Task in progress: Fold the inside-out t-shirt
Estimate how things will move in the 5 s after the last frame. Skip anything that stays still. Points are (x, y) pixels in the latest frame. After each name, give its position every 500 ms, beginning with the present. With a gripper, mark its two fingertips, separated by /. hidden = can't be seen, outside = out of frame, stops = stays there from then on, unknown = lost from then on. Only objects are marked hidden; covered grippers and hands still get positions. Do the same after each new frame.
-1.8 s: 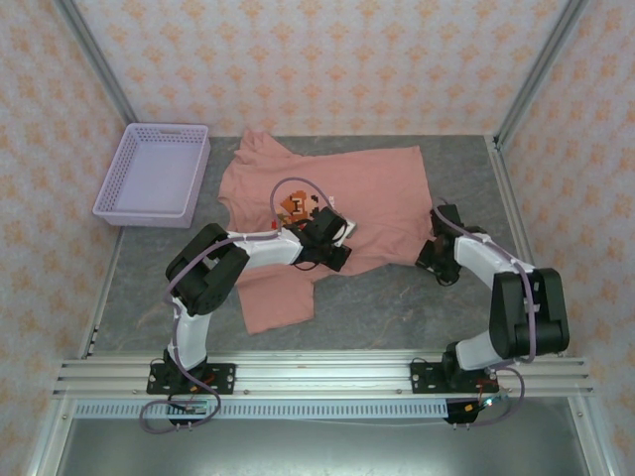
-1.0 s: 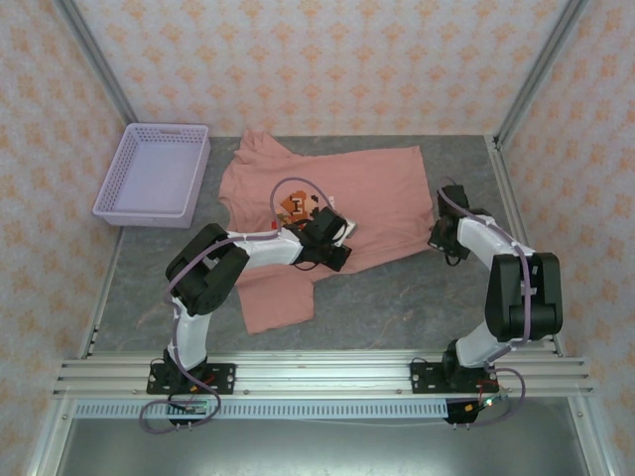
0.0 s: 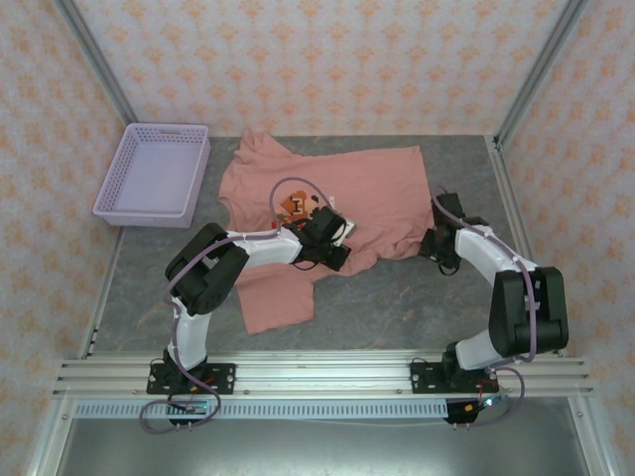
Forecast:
robot's right gripper: (428, 252)/(441, 258) (429, 248)/(430, 249) (455, 248)/(455, 248) (453, 267)/(461, 272) (439, 248)/(451, 256) (444, 265)/(446, 267) (443, 281)/(450, 287) (439, 276)/(452, 286) (435, 293)/(445, 302) (435, 273)/(446, 282) (439, 279)/(443, 282)

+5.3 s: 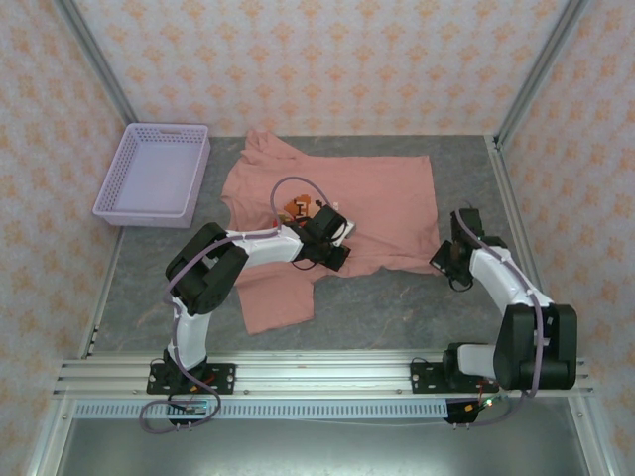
pink t-shirt: (324, 223) (321, 222) (320, 222) (319, 221) (319, 213) (312, 186) (304, 213) (329, 233) (321, 216) (317, 211) (316, 212)
robot's left gripper: (340, 259)/(340, 259) (316, 250)/(332, 256) (234, 317)/(255, 316) (245, 326)/(259, 325) (252, 284)/(252, 284) (123, 153)/(123, 153) (59, 101)/(59, 101) (230, 94)/(230, 94) (239, 151)/(257, 148) (253, 208)/(274, 203) (255, 284)/(276, 282)
robot's right gripper: (447, 269)/(447, 269) (448, 248)/(448, 248) (434, 239)/(434, 239) (433, 232)/(433, 232) (435, 225)/(435, 225) (513, 123)/(513, 123) (592, 140)/(592, 140) (450, 132)/(450, 132) (406, 154)/(421, 159) (410, 221)/(425, 228) (429, 251)/(441, 257)

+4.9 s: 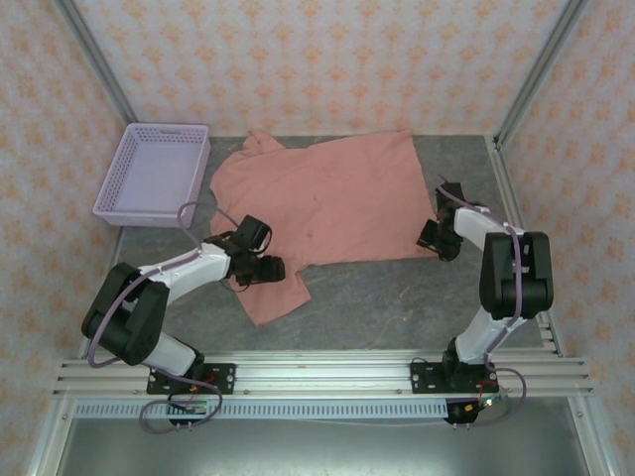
pink t-shirt: (316, 211) (316, 216) (316, 216) (316, 216) (316, 218) (316, 218) (316, 226) (320, 220) (324, 211) (324, 207) (324, 205)
robot's left gripper: (259, 277)/(279, 275) (245, 292)/(267, 289) (249, 297)/(272, 296) (236, 325)/(255, 320) (243, 327)/(250, 325) (247, 324)/(247, 324) (237, 316)/(237, 316) (232, 285)/(232, 285) (238, 233)/(238, 233) (239, 208)/(239, 208) (242, 199)/(242, 199)
robot's right gripper: (425, 245)/(438, 252) (438, 245)/(452, 253) (440, 249)/(454, 258) (438, 257)/(448, 264) (442, 260)/(448, 264) (444, 260)/(444, 260) (449, 269)/(449, 269) (451, 254)/(451, 254) (440, 229)/(441, 229) (438, 217)/(439, 217) (437, 216)/(438, 216)

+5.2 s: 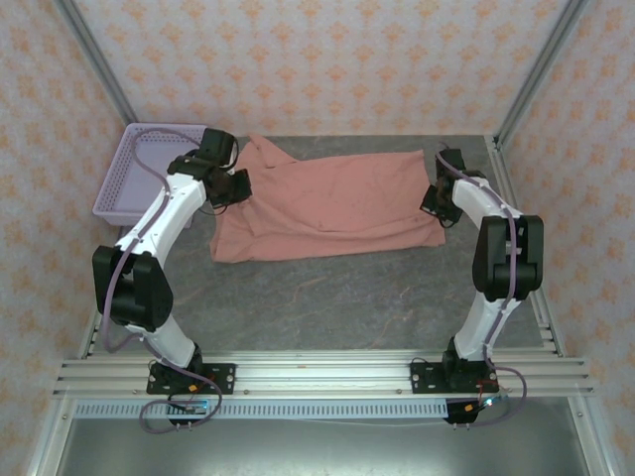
pink t-shirt: (323, 204) (323, 204) (323, 204) (323, 204) (323, 204) (323, 204) (323, 204) (323, 204) (326, 213) (330, 224) (330, 226)
robot's left gripper: (242, 195)/(242, 195) (242, 193)/(242, 193) (246, 193)/(246, 193) (246, 190)/(246, 190) (245, 189)/(245, 189) (242, 189)/(242, 189) (243, 193)/(246, 192) (225, 203)/(241, 197) (234, 250)/(248, 245) (237, 272)/(252, 266) (250, 248)/(265, 243)
robot's right gripper: (437, 212)/(438, 213) (430, 207)/(437, 210) (409, 214)/(420, 219) (389, 227)/(397, 231) (385, 209)/(392, 212) (374, 220)/(381, 224) (360, 212)/(367, 215) (384, 215)/(394, 219) (424, 230)/(433, 235) (433, 254)/(443, 260) (422, 236)/(433, 241)

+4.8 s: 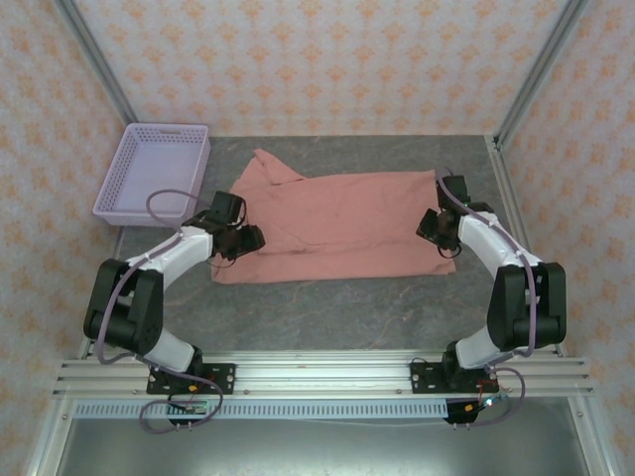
pink t-shirt: (330, 226) (330, 226) (331, 226) (331, 226) (331, 226) (331, 231) (332, 250) stops
robot's left gripper: (244, 249)/(259, 243) (259, 248)/(266, 246) (270, 225)/(270, 225) (285, 197)/(299, 196) (242, 235)/(257, 232) (236, 264)/(250, 260) (240, 251)/(256, 246) (243, 229)/(256, 226) (247, 225)/(253, 225) (237, 200)/(250, 197) (257, 184)/(270, 181)
robot's right gripper: (425, 233)/(436, 238) (419, 236)/(430, 242) (419, 236)/(430, 241) (417, 236)/(428, 241) (400, 238)/(412, 242) (429, 252)/(439, 259) (418, 243)/(430, 250) (396, 233)/(408, 238) (394, 235)/(407, 240) (399, 212)/(412, 217) (397, 217)/(410, 221)

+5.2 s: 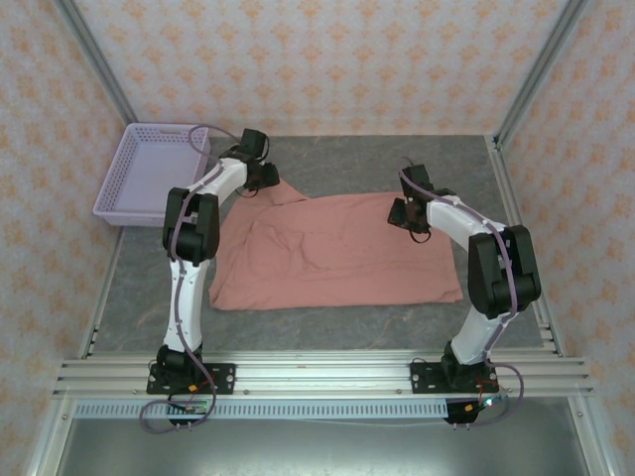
robot's left gripper: (261, 183)/(272, 180) (266, 179)/(273, 177) (267, 178)/(274, 176) (273, 177)/(273, 177) (272, 174)/(272, 174) stops
robot's right gripper: (396, 218)/(409, 222) (395, 219)/(408, 224) (394, 221)/(407, 225) (394, 222)/(407, 226) (396, 222)/(409, 226) (426, 199)/(439, 207) (433, 189)/(442, 197) (435, 186)/(446, 194) (426, 182)/(439, 186) (419, 187)/(431, 191) (417, 187)/(426, 190)

